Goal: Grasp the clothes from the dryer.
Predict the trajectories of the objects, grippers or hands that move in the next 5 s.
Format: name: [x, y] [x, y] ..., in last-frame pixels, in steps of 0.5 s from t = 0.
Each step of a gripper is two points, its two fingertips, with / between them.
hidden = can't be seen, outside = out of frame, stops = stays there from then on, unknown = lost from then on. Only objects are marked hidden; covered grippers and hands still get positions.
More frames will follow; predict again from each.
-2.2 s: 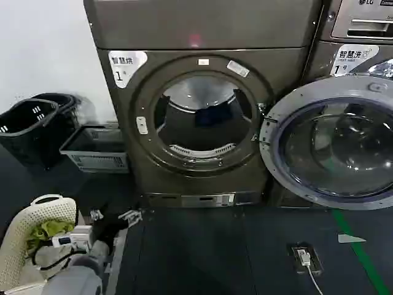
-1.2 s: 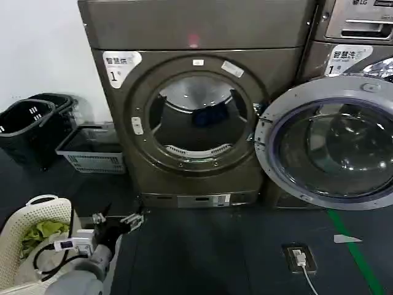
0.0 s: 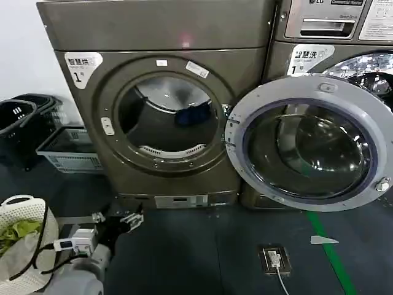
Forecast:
dark blue cloth: [194, 115] [191, 115] [188, 115] [186, 116] [186, 122] [187, 126] [186, 131] [186, 136] [185, 142] [183, 151] [181, 158]
black robot gripper: [111, 203]/[142, 203] [111, 203]/[143, 204] [114, 203]/[146, 204] [115, 204]/[147, 205] [117, 205]/[148, 205] [119, 205]/[150, 206] [121, 204]/[152, 206] [124, 204]/[154, 206] [125, 205]/[155, 206] stops

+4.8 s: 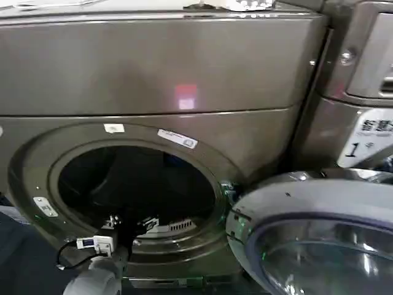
black robot gripper: [126, 206]/[157, 208] [127, 206]/[158, 208] [129, 203]/[159, 206] [135, 188]/[163, 192] [134, 172]/[159, 176] [134, 165]/[156, 169] [133, 161]/[155, 164] [135, 159]/[155, 163] [140, 159]/[150, 161] [143, 160]/[146, 161] [141, 167]/[145, 168]

